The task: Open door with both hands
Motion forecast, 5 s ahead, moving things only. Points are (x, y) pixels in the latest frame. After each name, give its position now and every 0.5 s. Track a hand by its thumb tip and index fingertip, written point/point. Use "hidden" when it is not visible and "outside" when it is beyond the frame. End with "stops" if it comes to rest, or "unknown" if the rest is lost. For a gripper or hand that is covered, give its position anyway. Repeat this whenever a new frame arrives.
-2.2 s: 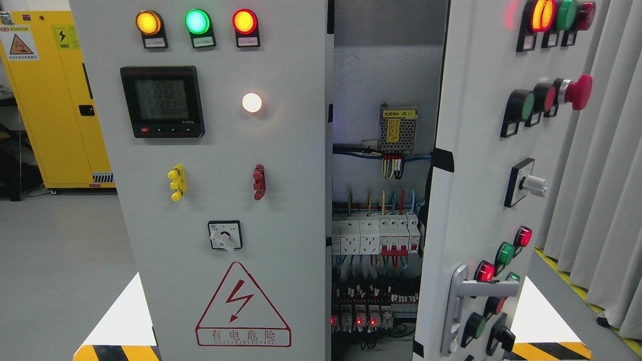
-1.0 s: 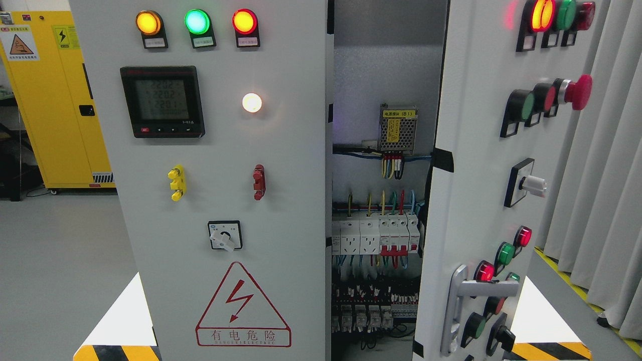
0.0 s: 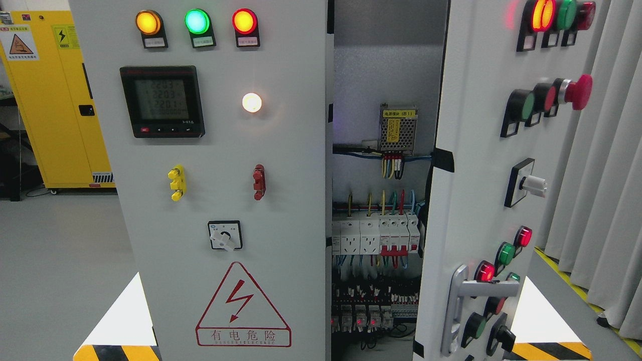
grey cabinet door with push buttons and handle: (501, 172) (501, 172) (501, 172) (501, 172) (501, 172) (501, 172) (501, 172) (501, 172) (523, 174) (562, 176) (586, 182)
left robot hand: outside outside (220, 311)/(284, 308) (234, 280)/(303, 276) (257, 228)/(336, 222) (293, 191)/(373, 185) (348, 178)/(416, 172) (402, 165)/(459, 160) (442, 173)/(500, 172) (493, 175)/(551, 179) (534, 181)/(595, 182)

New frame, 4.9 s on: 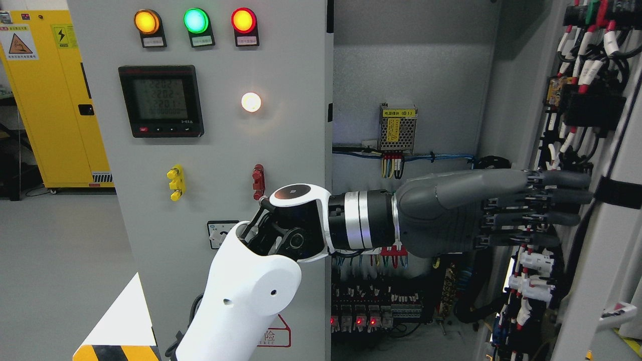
left robot hand: (527, 179)/(590, 180) (567, 187)/(620, 187) (611, 207)/(641, 201) (641, 208)/(641, 199) (641, 219)/(641, 208) (596, 238)/(608, 225) (549, 257)/(573, 242) outside outside outside outside

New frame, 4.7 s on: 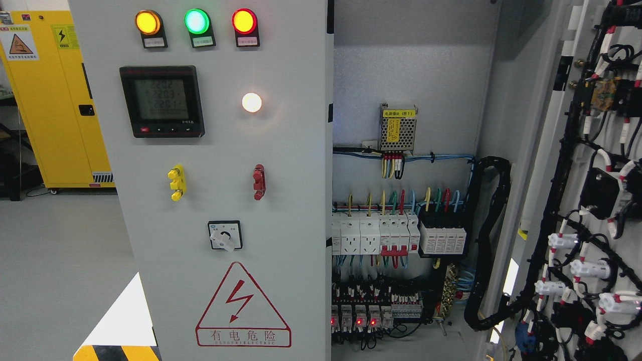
right robot hand: outside outside outside outside outside outside outside outside outside (386, 360)/(408, 355) (365, 356)/(389, 299)

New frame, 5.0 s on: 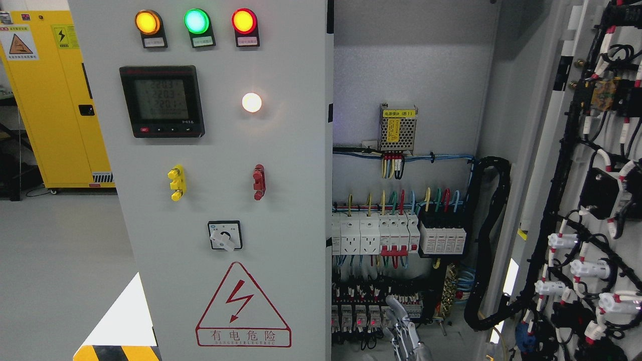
right robot hand: (365, 356)/(389, 298) (347, 306)/(373, 255) (336, 258)/(363, 213) (330, 233)/(355, 195) (326, 212)/(347, 179) (324, 205)/(338, 173) (320, 208)/(328, 173) (323, 204)/(324, 172) (325, 198)/(322, 170) (328, 193)/(320, 172) (330, 189)/(318, 168)

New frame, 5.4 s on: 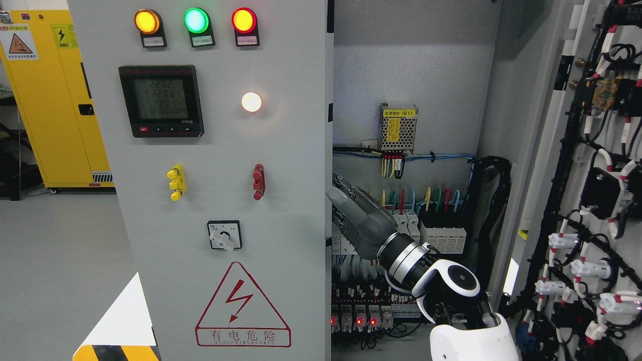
grey cabinet door with meter and warning triangle: (221, 172) (221, 172) (220, 172) (219, 172) (215, 173) (188, 178) (129, 186) (70, 194) (60, 196) stops
right robot hand: (328, 190)/(316, 168) (326, 185)/(314, 165) (327, 183)/(313, 163) (330, 183)/(312, 162) (337, 182)/(312, 160) (334, 190)/(304, 167) (320, 212)/(286, 187) (305, 234)/(268, 206) (258, 273)/(224, 242) (201, 323)/(167, 291) (168, 349)/(129, 320)

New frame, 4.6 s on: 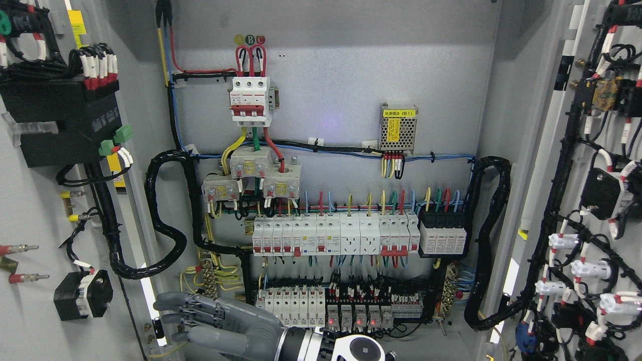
right robot hand: (190, 334)/(154, 302) (162, 353)/(122, 325) (141, 360)/(100, 336) (116, 360)/(73, 351) outside outside outside outside outside outside outside

